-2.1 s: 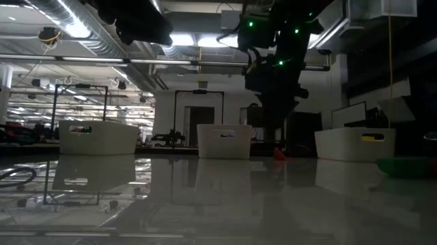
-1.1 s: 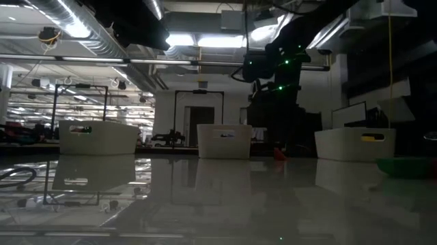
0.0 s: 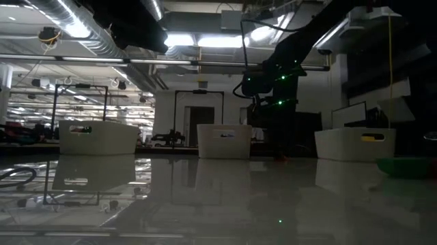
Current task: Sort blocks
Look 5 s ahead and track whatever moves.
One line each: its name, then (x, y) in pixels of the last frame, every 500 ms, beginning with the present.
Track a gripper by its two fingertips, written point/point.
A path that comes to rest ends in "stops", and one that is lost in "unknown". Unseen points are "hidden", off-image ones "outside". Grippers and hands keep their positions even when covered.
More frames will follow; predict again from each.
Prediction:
small red block: (280, 155) (276, 155) (258, 144) (198, 93) (165, 58) (162, 53) hidden hidden hidden hidden hidden
robot's left gripper: (167, 49)/(167, 39) (165, 50)/(166, 39) (152, 40)/(151, 28) (150, 40)/(148, 29) (143, 36)/(133, 30) (149, 35)/(139, 30) (152, 26)/(152, 16) (117, 7)/outside outside outside outside
robot's right gripper: (275, 155)/(281, 153) (268, 155)/(271, 155) (255, 138)/(259, 146) (188, 86)/(188, 99) (161, 29)/(158, 45) (161, 30)/(157, 46) (155, 13)/(152, 27) outside outside outside outside

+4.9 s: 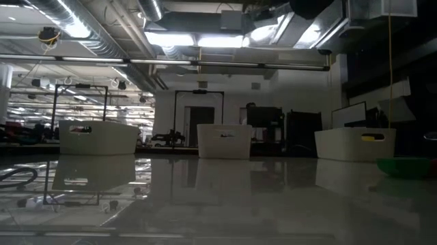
robot's right gripper: outside outside outside outside outside outside outside outside outside (223, 10)/outside (264, 6)/outside

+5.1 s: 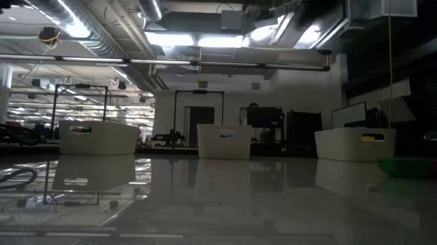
green half-round block: (406, 167) (406, 167) (406, 167) (406, 167) (406, 167) (403, 167) (395, 167) hidden hidden hidden hidden
robot's left gripper: outside outside outside outside outside outside outside (79, 23)/outside (149, 5)/outside (203, 13)/outside (203, 13)/outside
robot's right gripper: (286, 18)/(287, 21) (331, 49)/(327, 64) (387, 122)/(368, 114) (409, 132)/(380, 126) (435, 170)/(398, 157) (425, 178)/(391, 164) (406, 171)/(391, 165) outside outside outside outside

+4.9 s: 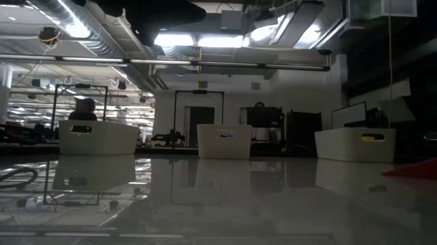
red triangular block: (419, 170) (419, 170) (419, 170) (419, 170) (418, 169) (414, 169) (409, 169) (405, 169) (403, 170) (365, 147) (283, 86)
robot's right gripper: outside outside (424, 114)/(426, 112) outside outside outside outside/(432, 154) (432, 161)/(415, 156) (422, 178)/(408, 172) (391, 172)/(384, 170) (287, 79)/(283, 95)

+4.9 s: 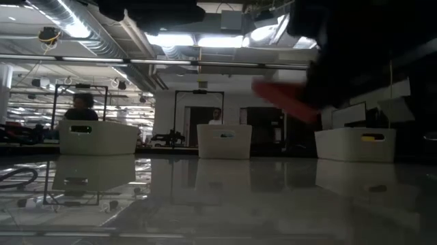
red triangular block: (290, 99) (259, 43) (244, 27) (248, 10) (242, 5) (239, 1) hidden hidden hidden hidden hidden
robot's left gripper: (203, 15)/(196, 1) (207, 6)/outside (235, 6)/(226, 9) (245, 9)/(236, 11) outside outside outside outside outside outside outside
robot's right gripper: (303, 103)/(299, 115) (272, 38)/(266, 62) (249, 9)/(245, 39) outside/(233, 9) outside outside outside outside/(222, 5) outside/(258, 17) (285, 11)/(279, 40) (296, 33)/(291, 58)

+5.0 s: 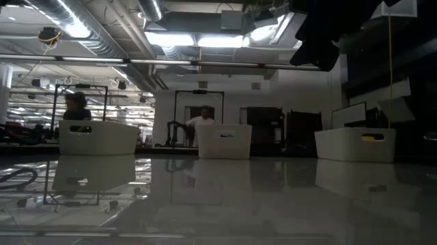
robot's left gripper: outside outside (54, 3)/outside outside outside (94, 5)/outside (99, 24)/(94, 15) (102, 39)/(99, 30) (105, 58)/(104, 50) (105, 60)/(105, 52) (103, 67)/(103, 61)
robot's right gripper: (296, 33)/(291, 58) (290, 42)/(288, 63) outside/(297, 1) outside outside (306, 9)/(293, 26) (300, 40)/(290, 54) (313, 68)/(305, 81) (344, 36)/(328, 50) (356, 45)/(339, 59) (347, 58)/(333, 69)

